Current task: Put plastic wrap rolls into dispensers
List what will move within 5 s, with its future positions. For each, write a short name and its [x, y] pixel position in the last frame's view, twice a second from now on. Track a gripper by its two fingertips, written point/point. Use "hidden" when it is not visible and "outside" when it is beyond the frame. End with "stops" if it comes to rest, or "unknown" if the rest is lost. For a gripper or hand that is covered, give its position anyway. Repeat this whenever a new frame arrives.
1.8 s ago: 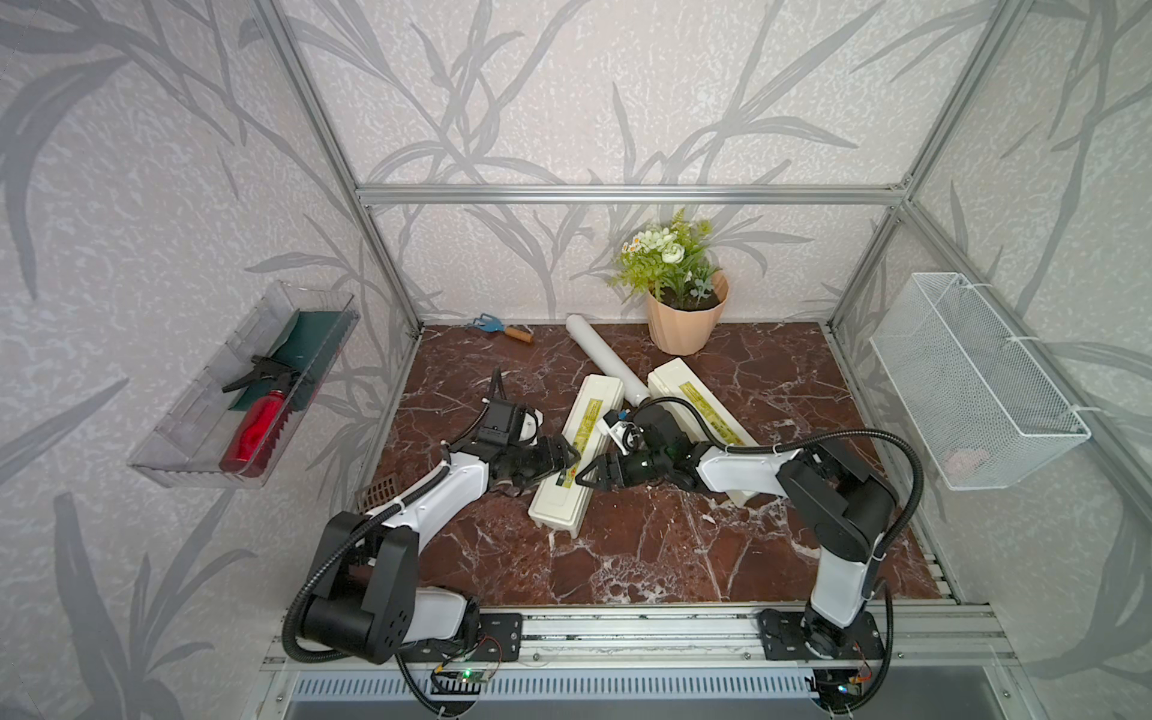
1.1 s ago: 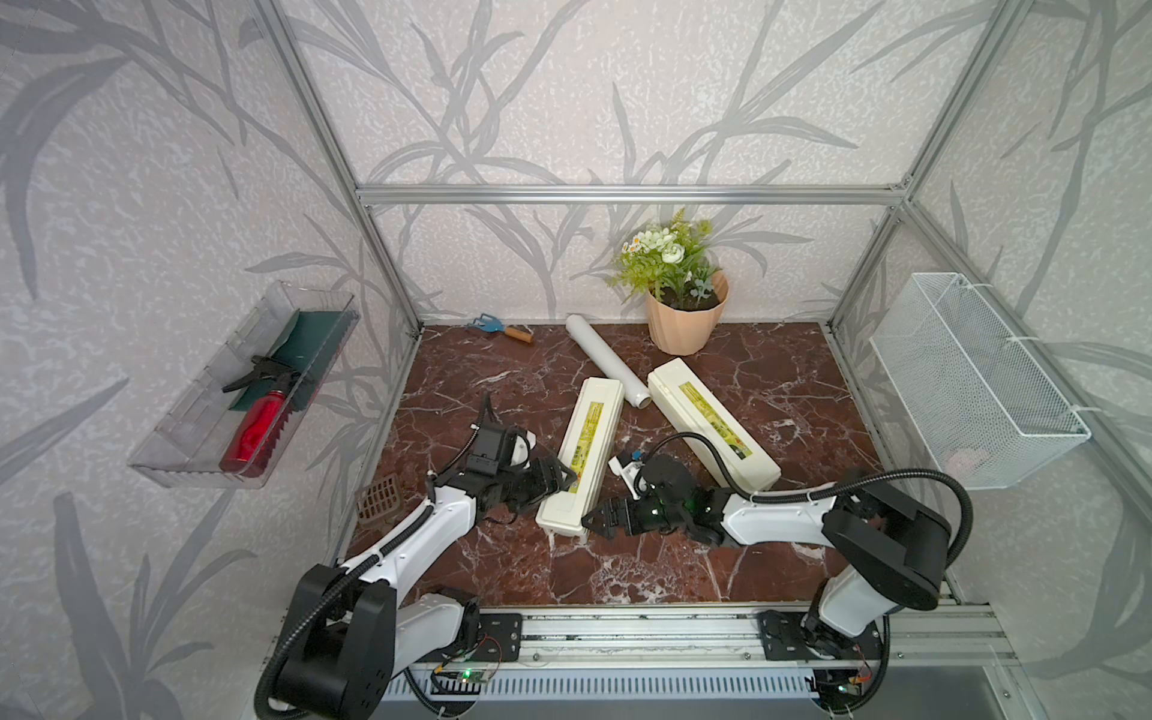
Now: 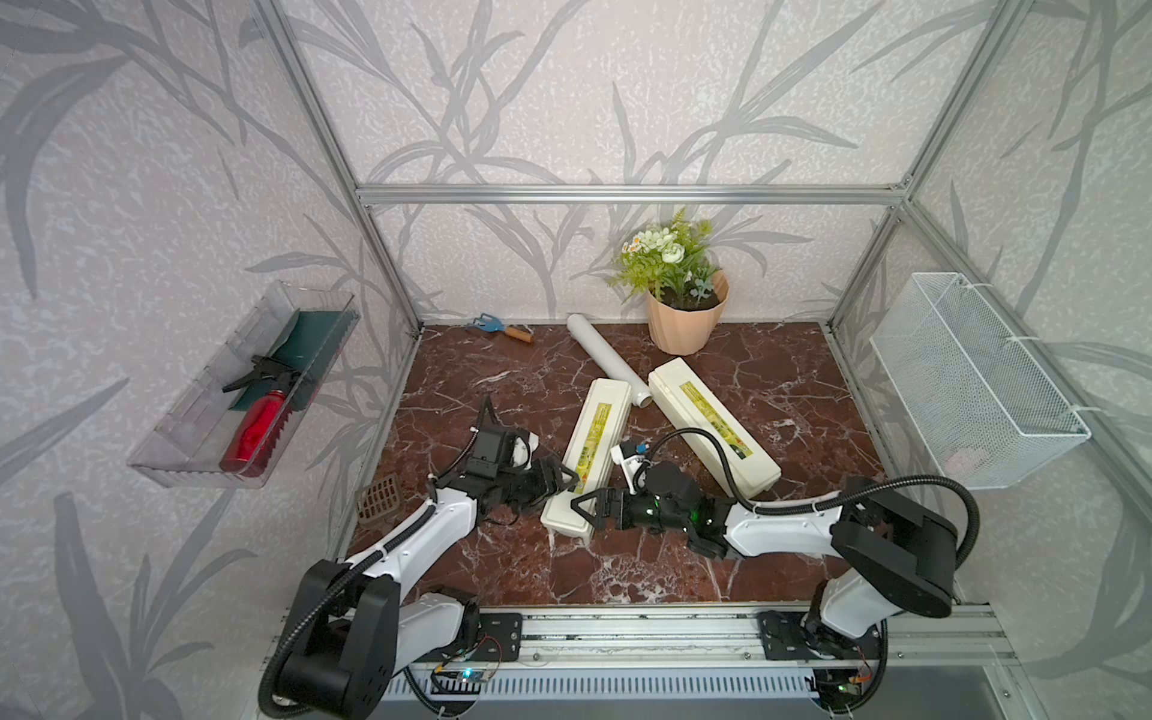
robot's left gripper: [556, 495]/[577, 480] [557, 496]/[578, 481] [555, 493]/[575, 479] [550, 489]/[571, 475] [550, 484]/[571, 471] [556, 481]/[576, 469] [558, 475]/[576, 465] [558, 472]/[577, 462] [560, 471]/[579, 460] [571, 482]/[590, 472] [569, 492]/[592, 481]
robot's right gripper: [572, 504]/[599, 501] [571, 512]/[597, 513] [569, 510]/[591, 513] [571, 503]/[581, 507] [569, 500]/[582, 508] [572, 499]/[582, 505] [571, 495]/[580, 500] [571, 494]/[580, 498] [567, 493]/[582, 499] [581, 494]/[610, 501] [624, 436]/[652, 447]

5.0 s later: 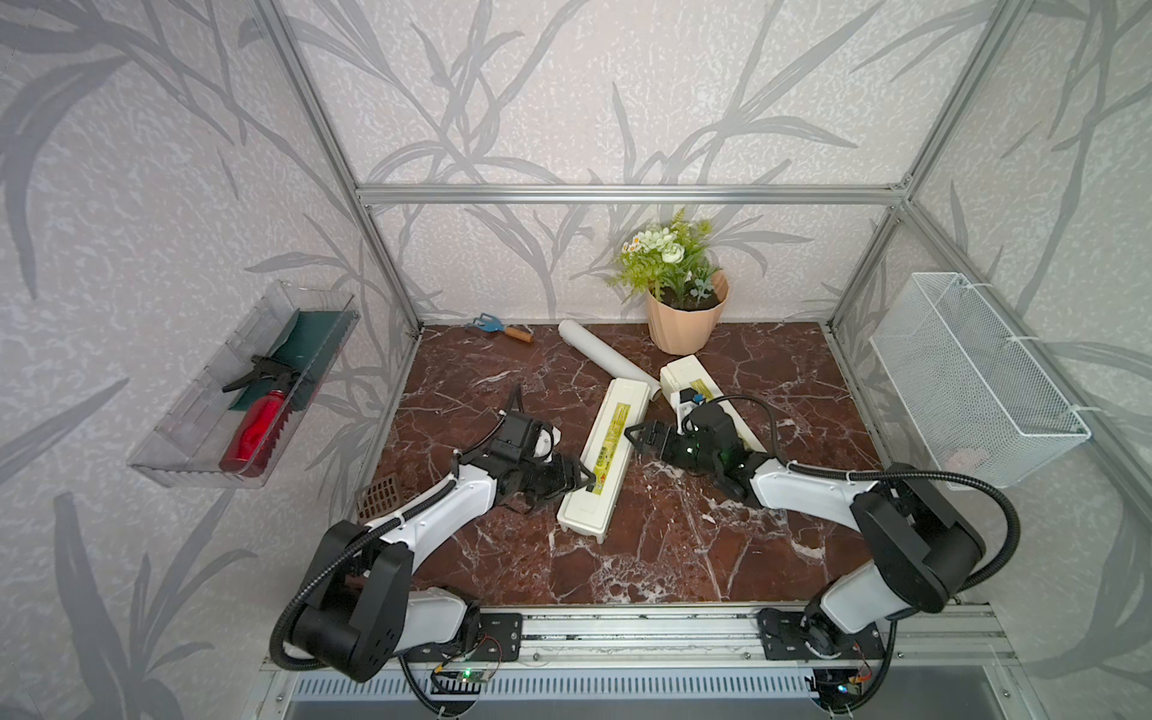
robot's left gripper: [568, 492]/[592, 480] [576, 436]/[601, 426] [580, 432]/[601, 422] [570, 398]/[592, 386] [578, 393]/[595, 385] [575, 396]/[592, 386] [560, 393]/[589, 385] [575, 431]/[609, 433] [576, 438]/[611, 440] stops
robot's right gripper: [626, 432]/[653, 444] [614, 412]/[637, 422] [605, 404]/[618, 411] [602, 395]/[616, 404] [601, 384]/[612, 392] [600, 384]/[607, 390] [593, 384]/[616, 392] [635, 390]/[661, 395] [644, 402]/[668, 407] [648, 413]/[673, 417] [650, 419]/[673, 423]

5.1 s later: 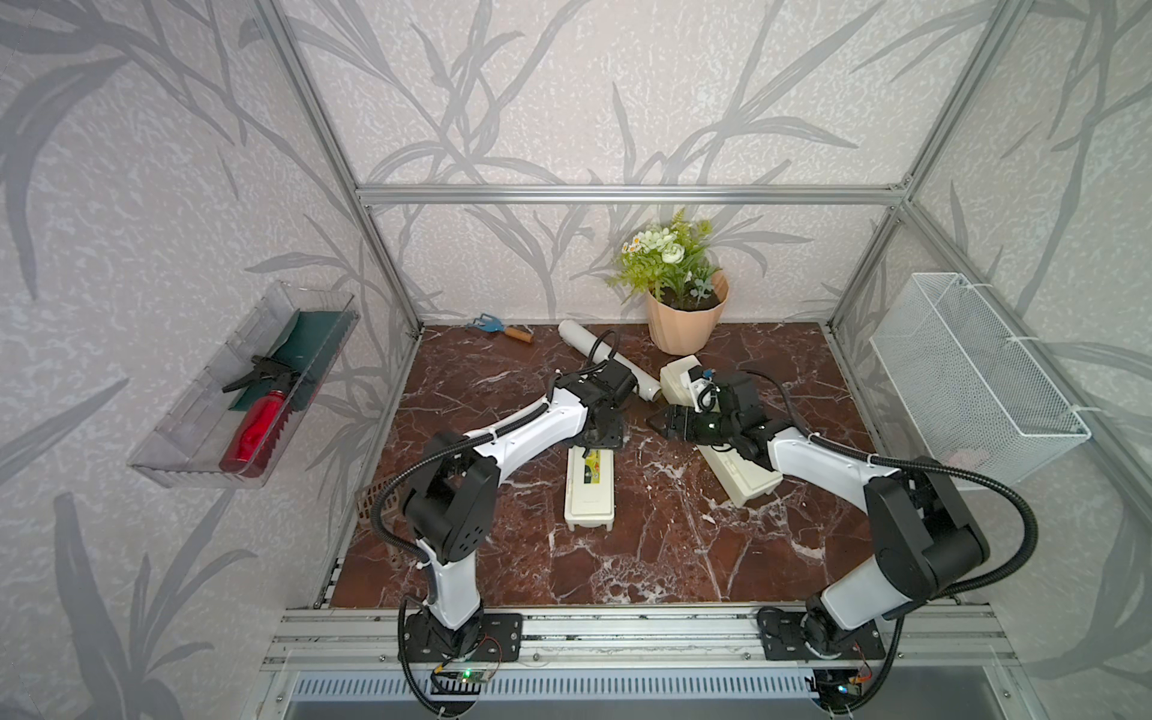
cream wrap dispenser with yellow label: [590, 450] [590, 449] [590, 447] [589, 446] [577, 448] [572, 448] [566, 448] [550, 448] [534, 448] stops
robot's left gripper: [578, 440]/[611, 442] [578, 440]/[610, 436] [582, 440]/[611, 435] [555, 433]/[594, 423] [514, 413]/[556, 401] [574, 427]/[619, 432] [629, 444]/[672, 447] [602, 440]/[642, 436] [597, 418]/[638, 416] [590, 408]/[631, 407] [596, 391]/[634, 400]
robot's right gripper: [648, 421]/[670, 425] [639, 423]/[649, 424] [607, 415]/[611, 415] [585, 422]/[589, 422] [564, 429]/[571, 428] [670, 381]/[709, 378] [702, 417]/[740, 415] [693, 437]/[727, 438] [681, 407]/[717, 404] [671, 419]/[708, 409] [681, 417]/[711, 404]

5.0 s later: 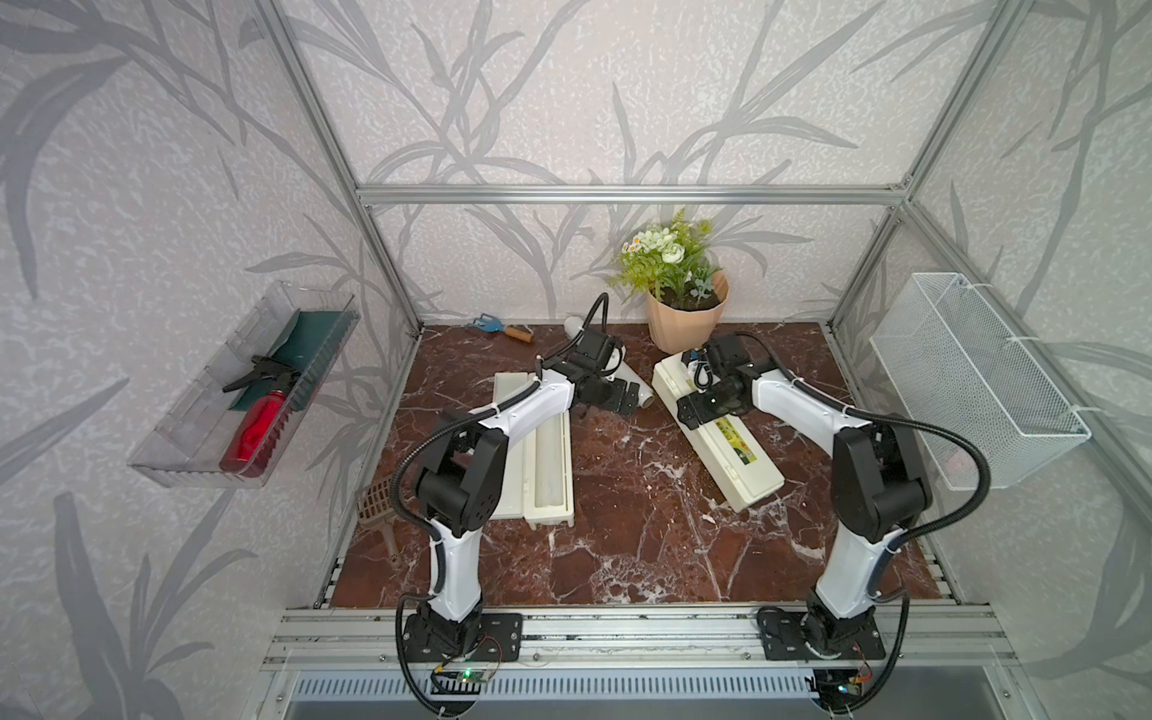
robot's left gripper: [596, 391]/[634, 400] [640, 368]/[655, 402] [651, 389]/[654, 427] [656, 398]/[656, 435] [661, 405]/[660, 443] [665, 401]/[665, 439] [667, 403]/[668, 441] [667, 403]/[667, 442] [663, 396]/[668, 430] stops
robot's right gripper: [681, 417]/[711, 404] [685, 425]/[700, 399] [687, 446]/[689, 410] [681, 453]/[679, 415] [666, 442]/[664, 399] [664, 436]/[663, 399] [671, 434]/[669, 398] [672, 437]/[669, 401] [683, 433]/[691, 388] [674, 433]/[683, 391] [674, 433]/[679, 394]

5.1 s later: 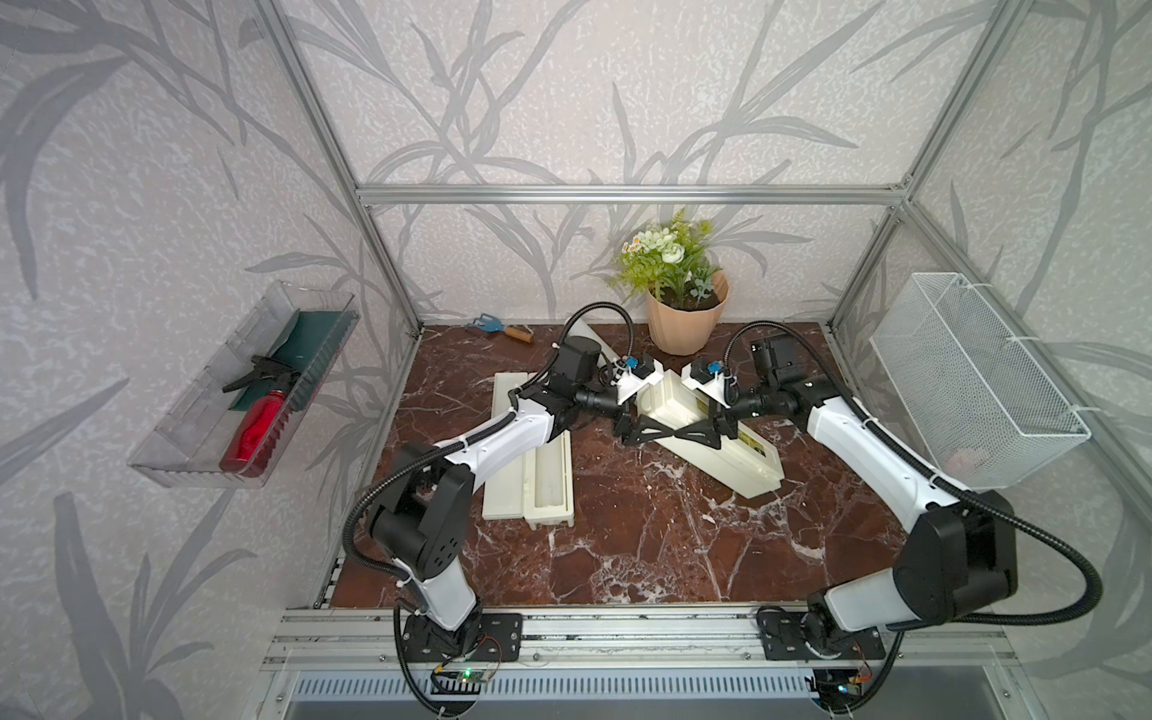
robot's right gripper: [674, 433]/[678, 395] [675, 431]/[678, 393] [678, 424]/[681, 386] [680, 420]/[681, 383] [684, 420]/[687, 383] [687, 419]/[701, 378] [679, 422]/[695, 379] [683, 409]/[693, 380] [680, 420]/[693, 375] [683, 423]/[688, 379] [681, 425]/[683, 382]

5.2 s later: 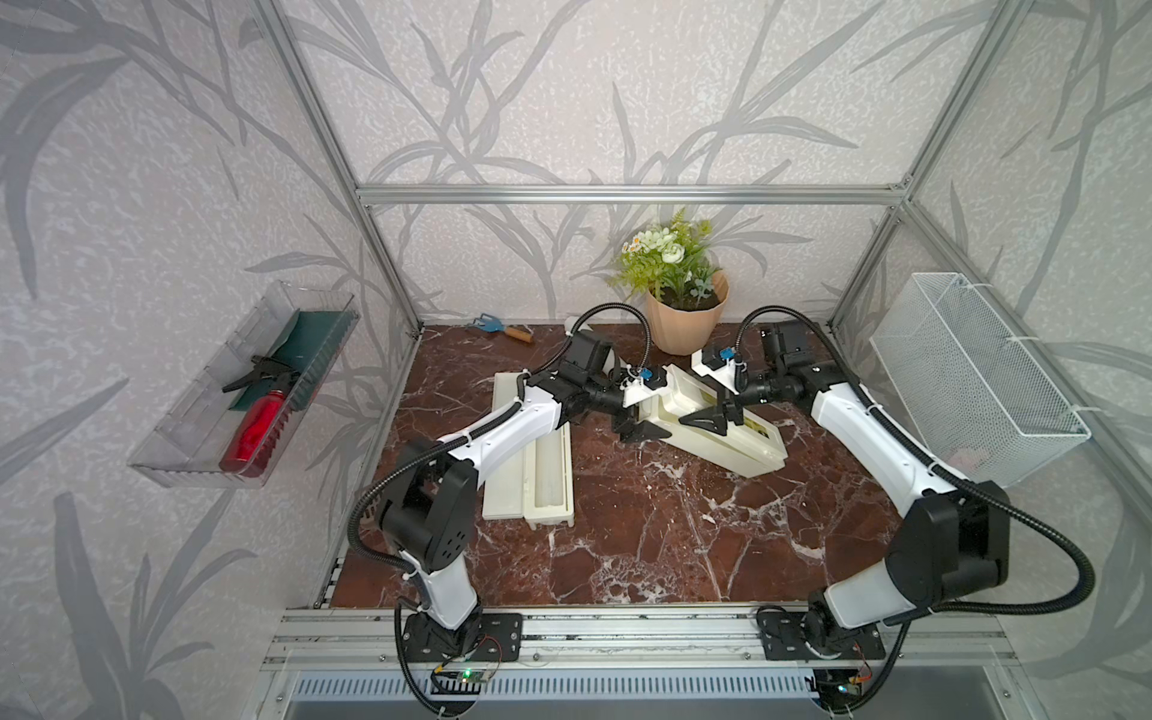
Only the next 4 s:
cream dispenser lid with yellow label: [725, 414] [737, 417] [756, 424] [789, 440] [811, 452] [816, 449] [827, 457] [833, 463] [829, 467]
robot's left gripper: [669, 393]/[670, 434] [662, 391]/[666, 429] [648, 384]/[655, 421] [635, 402]/[647, 438] [652, 416]/[664, 451] [652, 421]/[666, 453] [640, 440]/[656, 470] [627, 452]/[646, 477] [629, 451]/[648, 476]
robot's right gripper: [679, 422]/[681, 382] [679, 413]/[686, 375] [706, 398]/[729, 371] [745, 401]/[776, 383] [765, 409]/[799, 398] [772, 402]/[806, 394] [779, 410]/[815, 403] [798, 408]/[836, 407] [785, 417]/[820, 416]

